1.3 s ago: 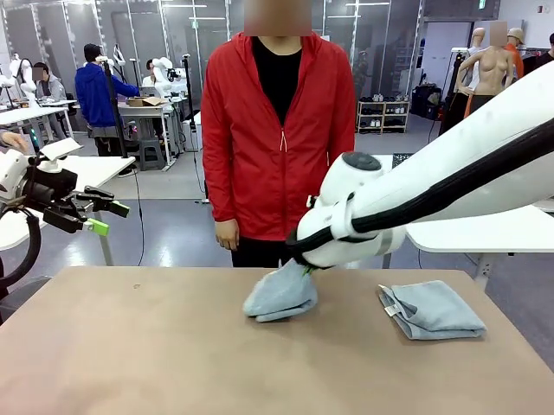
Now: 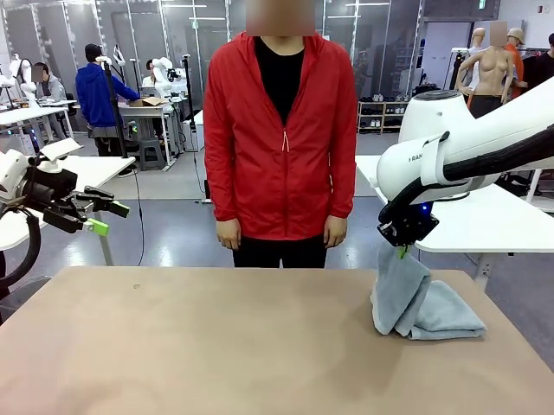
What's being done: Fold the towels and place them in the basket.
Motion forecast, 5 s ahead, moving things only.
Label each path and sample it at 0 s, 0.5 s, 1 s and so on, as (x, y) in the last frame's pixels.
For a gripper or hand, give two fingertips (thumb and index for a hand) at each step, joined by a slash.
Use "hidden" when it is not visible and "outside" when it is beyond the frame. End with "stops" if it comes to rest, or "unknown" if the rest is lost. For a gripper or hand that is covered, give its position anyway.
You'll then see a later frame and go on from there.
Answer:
light blue folded towel: (399, 290) (400, 287) (401, 285) (408, 283) (417, 284) (422, 292) stops
hand on the left: (239, 245)/(236, 250) (240, 244)/(237, 250) (241, 244)/(239, 249) (241, 245)/(239, 250) (240, 245)/(238, 251) (241, 245)/(239, 250) (243, 245)/(241, 250) (249, 242)/(246, 247) (258, 239)/(255, 244) (268, 239)/(265, 243) (262, 249)/(258, 255)
hand on the right: (325, 242)/(327, 248) (325, 242)/(328, 248) (326, 242)/(329, 247) (327, 242)/(330, 247) (327, 241)/(331, 246) (327, 242)/(330, 247) (330, 242)/(333, 247) (337, 242)/(339, 247) (345, 240)/(347, 246) (357, 240)/(359, 245) (351, 248)/(353, 252)
robot's right gripper: (403, 254)/(401, 255) (406, 248)/(405, 249) (405, 250)/(404, 250) (422, 253)/(420, 253) (438, 267)/(437, 267) (451, 287)/(450, 287) (455, 289)/(449, 290) (465, 280)/(444, 283) (509, 207)/(486, 208) outside/(524, 118) (549, 137)/(514, 133)

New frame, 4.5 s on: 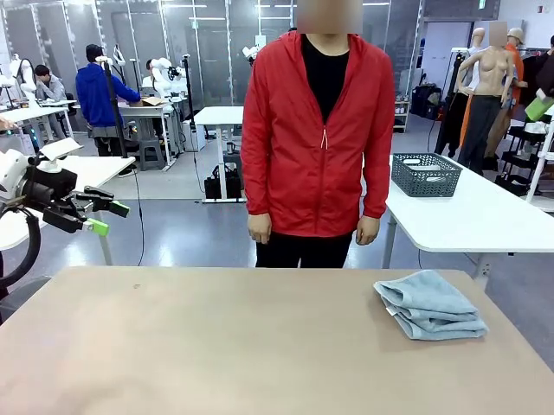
light blue folded towel: (425, 295) (425, 295) (425, 295) (425, 295) (425, 295) (412, 278) (404, 216) (422, 169) (433, 156) (427, 171) (427, 171)
light blue folded towel: (431, 310) (431, 310) (431, 310) (431, 310) (431, 310) (419, 289) (407, 230) (423, 184) (433, 167) (427, 180) (427, 180)
hand on the left: (268, 239)/(265, 243) (262, 249)/(258, 255) (256, 260)/(252, 266) (248, 267)/(244, 274) (241, 267)/(236, 274) (250, 268)/(245, 276) (298, 268)/(292, 276) (327, 257)/(329, 262) (343, 247)/(351, 250) (347, 244)/(355, 248) (348, 245)/(355, 249)
hand on the right: (357, 240)/(359, 245) (351, 248)/(353, 252) (345, 255)/(346, 259) (374, 257)/(379, 261) (430, 276)/(453, 280) (417, 262)/(434, 262) (409, 203)/(417, 200) (411, 166)/(422, 160) (415, 155)/(427, 149) (417, 164)/(425, 163) outside
robot's right gripper: outside/(524, 118) (549, 137)/(514, 133) stops

